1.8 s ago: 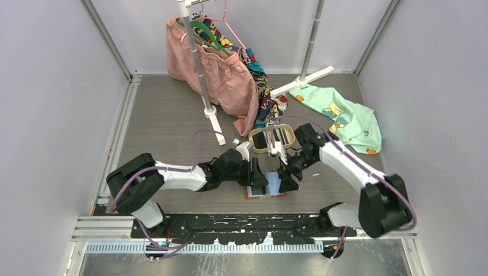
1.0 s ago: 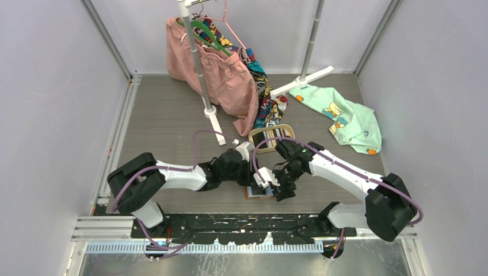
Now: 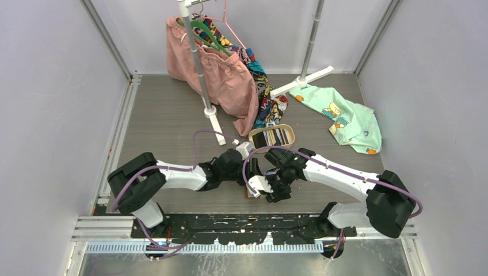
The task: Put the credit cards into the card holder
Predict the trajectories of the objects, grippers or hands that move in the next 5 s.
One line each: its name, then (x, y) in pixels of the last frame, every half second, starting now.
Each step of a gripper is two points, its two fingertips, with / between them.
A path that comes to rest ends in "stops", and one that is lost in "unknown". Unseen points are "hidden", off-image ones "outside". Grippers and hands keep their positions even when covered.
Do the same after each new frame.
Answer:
robot's left gripper: (259, 181)/(267, 182) (259, 181)/(267, 182) (258, 181)/(267, 181) (257, 180)/(266, 181) (255, 180)/(265, 180) (254, 179)/(264, 179) (253, 179)/(263, 179) (252, 179)/(262, 179) (247, 181)/(255, 181) (245, 183)/(247, 183) (237, 183)/(240, 183)
robot's right gripper: (274, 202)/(269, 191) (275, 211)/(267, 200) (274, 206)/(267, 194) (275, 204)/(268, 192) (274, 201)/(268, 188) (274, 200)/(268, 187) (273, 198)/(268, 184) (272, 195)/(268, 181) (271, 197)/(268, 182) (266, 189)/(265, 177) (259, 175)/(260, 174)

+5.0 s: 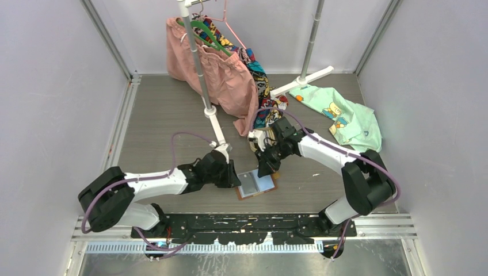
orange card with black stripe: hidden hidden hidden hidden hidden hidden hidden (275, 138) (281, 133) (284, 130) (279, 133)
robot's left gripper: (237, 183)/(240, 183) (231, 170)/(242, 174) (235, 165)/(245, 169) (238, 166)/(247, 169) (240, 165)/(247, 168) (244, 167)/(250, 169) (244, 166)/(250, 168) (244, 166)/(250, 168) (244, 165)/(250, 167) (245, 163)/(250, 164) (249, 157)/(252, 155)
robot's right gripper: (259, 175)/(259, 174) (273, 132)/(278, 129) (275, 136)/(282, 135) (276, 137)/(284, 137) (269, 135)/(274, 136) (266, 137)/(272, 139) (265, 135)/(269, 137) (270, 135)/(272, 136) (280, 135)/(280, 135) (286, 131)/(286, 131) (281, 132)/(281, 132)

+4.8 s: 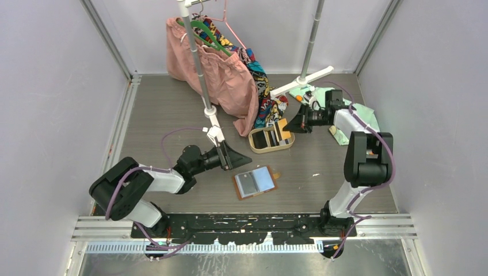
orange card with black stripe: (282, 130) (275, 136) (268, 143) (269, 154) (266, 163) (262, 171) (261, 174) (259, 178) stops
robot's left gripper: (247, 159)/(251, 158) (257, 153)/(260, 151) (264, 148)/(264, 148) (264, 158)/(265, 158) (255, 161)/(258, 163) (233, 177)/(241, 177) (232, 187)/(241, 186) (235, 186)/(241, 185) (236, 184)/(242, 183) (239, 184)/(244, 183) (241, 184)/(246, 183)
robot's right gripper: (283, 130)/(283, 130) (278, 135)/(278, 135) (268, 144)/(268, 144) (270, 151)/(271, 150) (270, 156)/(270, 156) (263, 164)/(263, 164) (262, 169)/(262, 169) (261, 173)/(261, 173) (262, 178)/(262, 178) (260, 177)/(260, 177) (259, 176)/(259, 176)

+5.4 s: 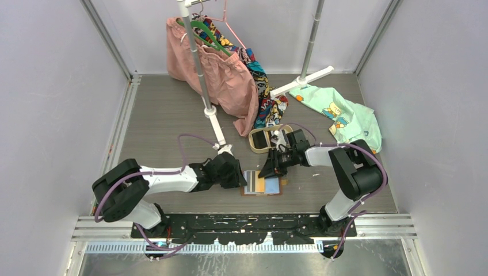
brown leather card holder: (262, 183) (267, 180) (270, 178) (271, 177) (271, 177) (272, 177) (273, 176) stops
orange card with black stripe: (258, 181) (263, 179) (267, 178) stops
dark gray card: (253, 181) (258, 179) (261, 178) (262, 177) (262, 177) (262, 177) (264, 178) (263, 178) (264, 178) hidden hidden
robot's left gripper: (240, 184)/(246, 183) (237, 183)/(244, 182) (236, 185)/(242, 184) (239, 184)/(245, 184) (243, 182)/(248, 182) (250, 182)/(255, 181) (253, 182)/(258, 181) (245, 184)/(253, 183) (252, 181)/(260, 179) (256, 180)/(261, 178) (256, 180)/(261, 178)
robot's right gripper: (259, 176)/(261, 177) (260, 173)/(267, 174) (262, 173)/(271, 171) (266, 171)/(275, 169) (276, 166)/(276, 166) (274, 172)/(274, 171) (270, 171)/(270, 171) (274, 169)/(274, 169) (273, 172)/(274, 172) stops

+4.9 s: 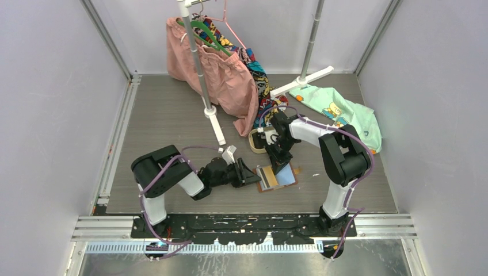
brown leather card holder: (276, 176) (277, 176) (279, 176) (275, 176) (263, 177) (265, 180) (273, 182) (272, 181) stops
robot's left gripper: (257, 180)/(261, 178) (257, 178)/(261, 176) (263, 176)/(266, 175) (263, 175)/(264, 175) (251, 170)/(252, 170) (260, 169)/(261, 170) (276, 185)/(283, 186) (271, 183)/(276, 185) (257, 172)/(261, 175) (260, 182)/(263, 185) (263, 180)/(267, 183)
robot's right gripper: (274, 173)/(275, 173) (274, 174)/(275, 174) (274, 175)/(274, 174) (274, 174)/(275, 173) (275, 164)/(276, 163) (280, 159)/(282, 159) (284, 151)/(288, 148) (284, 166)/(285, 162) (285, 180)/(284, 175) (286, 179)/(286, 177) (283, 166)/(283, 161)

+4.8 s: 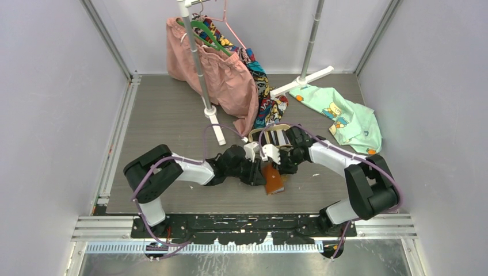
robot's left gripper: (262, 181)/(267, 183) (264, 175)/(267, 179) (267, 177)/(269, 183) (270, 176)/(271, 182) (275, 175)/(277, 180) (277, 174)/(278, 176) stops
robot's right gripper: (280, 172)/(280, 170) (285, 169)/(288, 157) (285, 174)/(290, 167) (288, 171)/(288, 171) (281, 162)/(281, 161) (282, 160)/(284, 158) (283, 164)/(285, 155) (284, 163)/(284, 159) (284, 161)/(284, 160) (282, 165)/(282, 165) (282, 166)/(282, 166)

